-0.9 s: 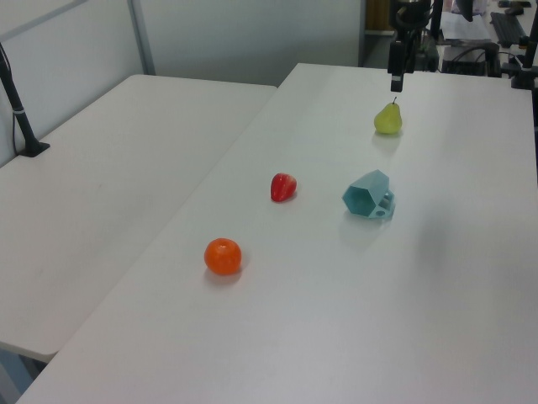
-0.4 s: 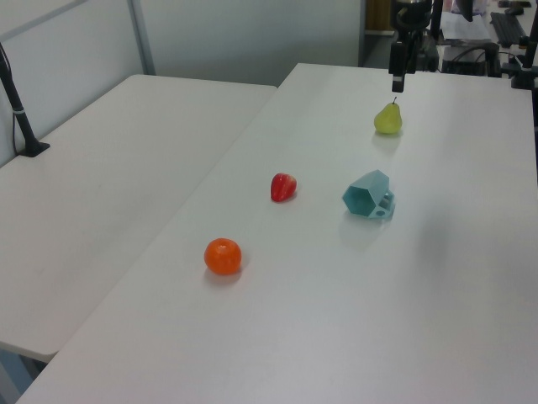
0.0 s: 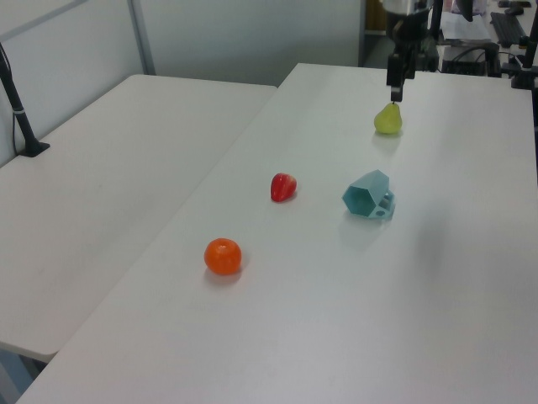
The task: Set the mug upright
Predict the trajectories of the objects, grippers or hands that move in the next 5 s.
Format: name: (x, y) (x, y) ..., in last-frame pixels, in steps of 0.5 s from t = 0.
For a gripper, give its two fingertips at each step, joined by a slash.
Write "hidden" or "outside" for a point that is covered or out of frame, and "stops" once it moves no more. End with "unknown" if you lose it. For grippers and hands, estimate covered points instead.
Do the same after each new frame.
teal hexagonal mug: (369, 196) (369, 196) (369, 196) (369, 196) (369, 196) (374, 192) (375, 178) (377, 171) (360, 182) (349, 196) (348, 195)
gripper: (409, 80)/(397, 101) (398, 122)/(384, 152) (384, 157)/(367, 190) (381, 167)/(366, 199) (380, 171)/(368, 200) (385, 174)/(379, 192) (382, 164)/(379, 171) (382, 156)/(380, 159) (363, 167)/(362, 170) (350, 182)/(348, 185) (359, 153)/(348, 173)

